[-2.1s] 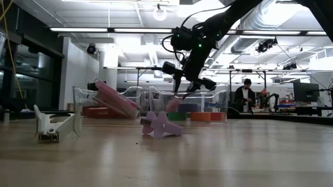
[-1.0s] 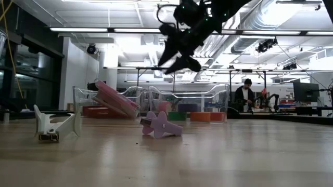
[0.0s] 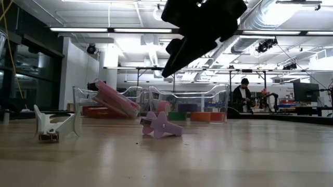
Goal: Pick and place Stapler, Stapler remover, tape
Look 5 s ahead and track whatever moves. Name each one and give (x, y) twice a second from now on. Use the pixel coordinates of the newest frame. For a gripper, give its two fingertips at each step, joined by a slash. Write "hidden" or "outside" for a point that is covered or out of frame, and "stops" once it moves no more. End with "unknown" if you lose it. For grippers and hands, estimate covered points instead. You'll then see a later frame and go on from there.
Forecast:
purple staple remover: (161, 125) (161, 125) (161, 125) (161, 125) (161, 125) (157, 106) (151, 73) (153, 30) hidden hidden hidden
robot's right gripper: (173, 69)/(165, 75) (183, 86)/(164, 84) (181, 102)/(162, 98) (177, 127)/(159, 118) (175, 137)/(159, 130) (168, 134)/(164, 133) (154, 104)/(156, 106) (151, 31)/(153, 36) outside outside outside

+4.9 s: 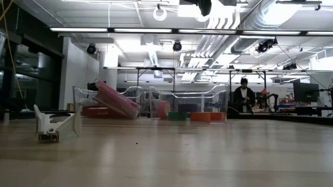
robot's right gripper: outside outside outside outside outside outside/(169, 13) (167, 2)/(170, 16) (168, 2)/(171, 16) outside/(175, 16) (168, 11)/(175, 31) (177, 24)/(186, 43)

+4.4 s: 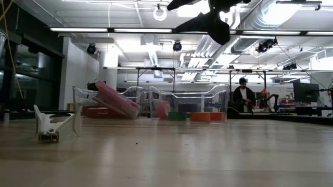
robot's left gripper: outside outside outside outside outside (68, 35)/(77, 17) (87, 70)/(111, 60) (82, 86)/(112, 79) (60, 82)/(107, 78) (47, 96)/(100, 97) (33, 103)/(88, 106)
robot's right gripper: (169, 8)/(175, 28) (176, 24)/(185, 43) (176, 23)/(185, 43) (177, 23)/(186, 43) (177, 24)/(186, 44) (181, 24)/(189, 45) (189, 31)/(197, 52) (219, 60)/(224, 75) (222, 62)/(225, 76) stops

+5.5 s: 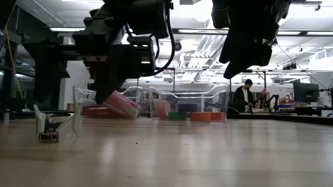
white staple remover: (57, 125) (57, 125) (57, 125) (57, 125) (52, 124) (46, 127) (46, 127) (73, 121) (98, 108) (96, 72) hidden
robot's left gripper: (34, 100)/(92, 102) (31, 108)/(89, 112) (17, 123)/(78, 129) (23, 126)/(72, 131) (34, 127)/(62, 130) (46, 130)/(60, 131) (51, 131)/(65, 131) (57, 130)/(70, 130) (102, 114)/(114, 113) (103, 75)/(111, 74) (85, 51)/(91, 49)
robot's right gripper: (223, 63)/(226, 77) (222, 64)/(226, 77) (222, 65)/(226, 78) (222, 65)/(225, 78) (221, 65)/(225, 78) (221, 65)/(225, 78) (221, 65)/(225, 78) (221, 65)/(225, 78) (223, 66)/(227, 79) (229, 71)/(232, 82) (230, 70)/(233, 82)

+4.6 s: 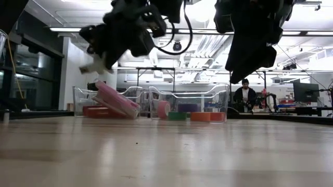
white staple remover: (96, 65) hidden hidden hidden (7, 10) (7, 8) hidden hidden hidden hidden hidden
robot's left gripper: (98, 69)/(105, 68) (83, 45)/(89, 43) outside outside outside outside outside (58, 19)/(65, 7) (143, 17)/(150, 13) (148, 33)/(150, 23) (118, 34)/(115, 17)
robot's right gripper: (230, 71)/(233, 82) (230, 70)/(233, 82) (230, 70)/(234, 82) (232, 70)/(235, 83) (234, 70)/(237, 83) (239, 72)/(241, 85) (245, 73)/(244, 86) (244, 73)/(241, 84) (220, 44)/(222, 58) (214, 8)/(212, 24) (234, 13)/(229, 29)

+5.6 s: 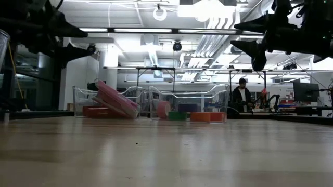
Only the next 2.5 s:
robot's left gripper: (92, 53)/(88, 36) (89, 63)/(84, 48) (88, 61)/(81, 44) (84, 46)/(71, 25) (88, 53)/(81, 36) (88, 68)/(86, 56)
robot's right gripper: (233, 27)/(229, 41) (232, 28)/(229, 42) (242, 22)/(236, 36) (256, 40)/(251, 53) (258, 43)/(253, 57) (258, 43)/(254, 57)

